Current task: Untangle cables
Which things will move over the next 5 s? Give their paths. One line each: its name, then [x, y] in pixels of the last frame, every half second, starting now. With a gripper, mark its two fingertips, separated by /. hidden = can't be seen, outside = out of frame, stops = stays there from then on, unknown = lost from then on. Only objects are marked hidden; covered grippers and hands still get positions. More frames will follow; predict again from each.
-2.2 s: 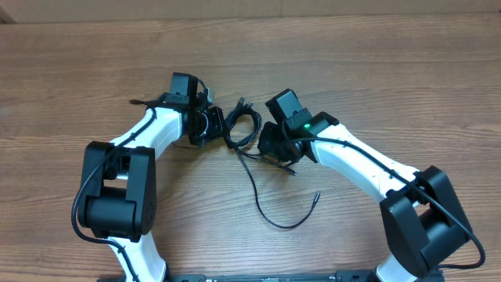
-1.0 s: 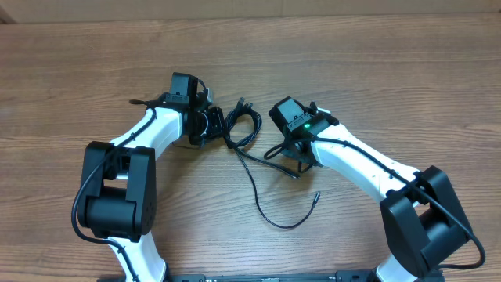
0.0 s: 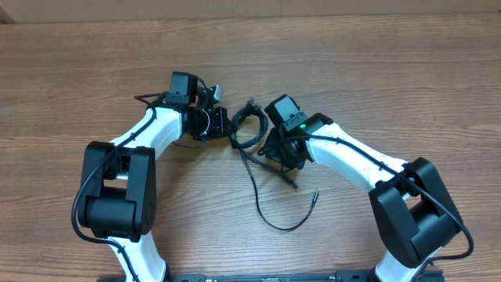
tangled black cable bundle: [256, 149] [254, 154] [252, 158] [251, 161] [251, 161] [251, 161] [251, 160] [251, 160] [251, 160] stops
robot's left gripper: [234, 129]/[234, 129] [235, 127]/[235, 127] [228, 128]/[234, 128] [219, 129]/[226, 129] [205, 134]/[214, 132] [204, 134]/[215, 131] [211, 133]/[219, 130] [222, 136]/[223, 136] [227, 144]/[233, 142] [228, 145]/[228, 145] [222, 136]/[222, 136]
robot's right gripper: [271, 155]/[278, 159] [262, 179]/[268, 181] [250, 184]/[260, 187] [262, 165]/[271, 169] [244, 151]/[252, 153] [235, 161]/[244, 162] [245, 162]/[251, 163] [258, 153]/[266, 156] [254, 151]/[260, 154] [253, 152]/[258, 154] [254, 150]/[254, 150]

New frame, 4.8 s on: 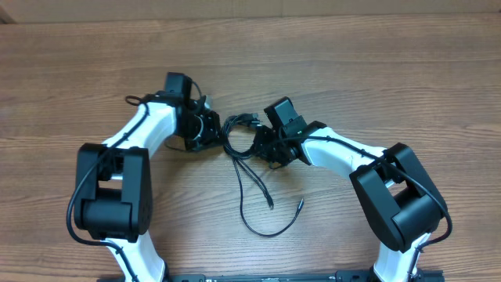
robot's left gripper: [225, 140]/[225, 140] [213, 130]/[213, 130] [201, 138]/[208, 130] [214, 148]/[222, 144] [219, 146]/[219, 146] [220, 136]/[220, 136] [218, 134]/[218, 134] [204, 149]/[218, 141] [210, 147]/[224, 143] [206, 147]/[226, 143] [205, 126]/[221, 124]
robot's right gripper: [255, 152]/[255, 152] [253, 151]/[253, 151] [255, 153]/[255, 153] [254, 153]/[254, 153] [254, 153]/[254, 153] [254, 152]/[254, 152] [252, 152]/[252, 152] [255, 152]/[257, 153] [255, 152]/[258, 152] [254, 148]/[256, 148] [256, 140]/[262, 141]

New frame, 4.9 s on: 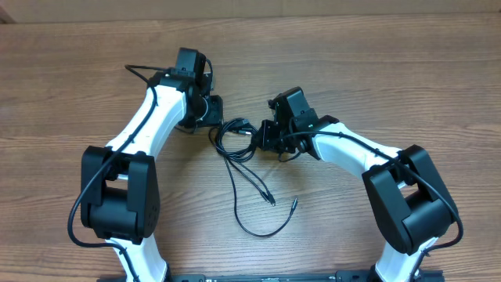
tangled black cable bundle: [242, 159] [243, 159] [246, 159] [243, 155] [256, 146] [267, 147] [275, 148] [268, 145] stops
robot's left gripper: [205, 122]/[222, 120] [207, 132]/[222, 130] [221, 138]/[223, 138] [221, 126]/[222, 126] [251, 119]/[251, 119] [255, 118]/[255, 118] [242, 118]/[253, 118] [249, 125]/[252, 125] [249, 125]/[254, 125] [248, 124]/[254, 123] [253, 127]/[258, 127]
robot's right gripper: [255, 141]/[259, 142] [259, 137]/[266, 138] [259, 137]/[267, 138] [262, 133]/[269, 134] [259, 142]/[262, 143] [272, 143]/[274, 143] [284, 141]/[286, 141] [271, 138]/[272, 138] stops

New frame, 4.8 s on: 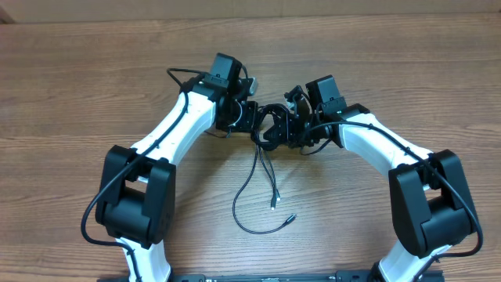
robot's left gripper: [254, 126]/[258, 125] [253, 128]/[262, 128] [253, 128]/[259, 128] [255, 129]/[260, 130] [255, 129]/[261, 129] [259, 129]/[259, 129] [256, 116]/[256, 116] [236, 103]/[236, 103] [239, 128]/[254, 126] [252, 125]/[252, 125] [253, 122]/[264, 124]

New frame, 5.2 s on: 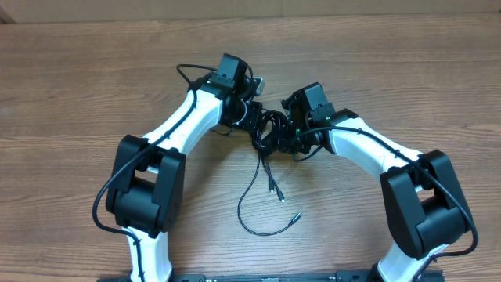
robot's left gripper: [256, 123]/[262, 124] [256, 123]/[262, 123] [260, 129]/[261, 129] [257, 127]/[257, 127] [247, 110]/[247, 110] [200, 105]/[200, 105] [210, 126]/[224, 119] [240, 130]/[258, 129] [236, 128]/[251, 127] [235, 126]/[249, 126] [232, 131]/[247, 131]

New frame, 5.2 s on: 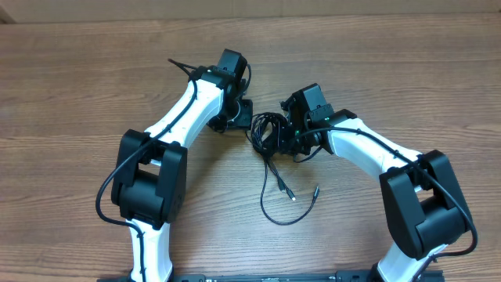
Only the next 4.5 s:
robot's left gripper: [233, 126]/[249, 126] [241, 123]/[258, 123] [237, 126]/[254, 127] [230, 128]/[249, 130] [218, 132]/[239, 133] [215, 130]/[235, 127] [226, 129]/[247, 129] [228, 127]/[250, 128] [227, 125]/[249, 126] [227, 130]/[246, 131]

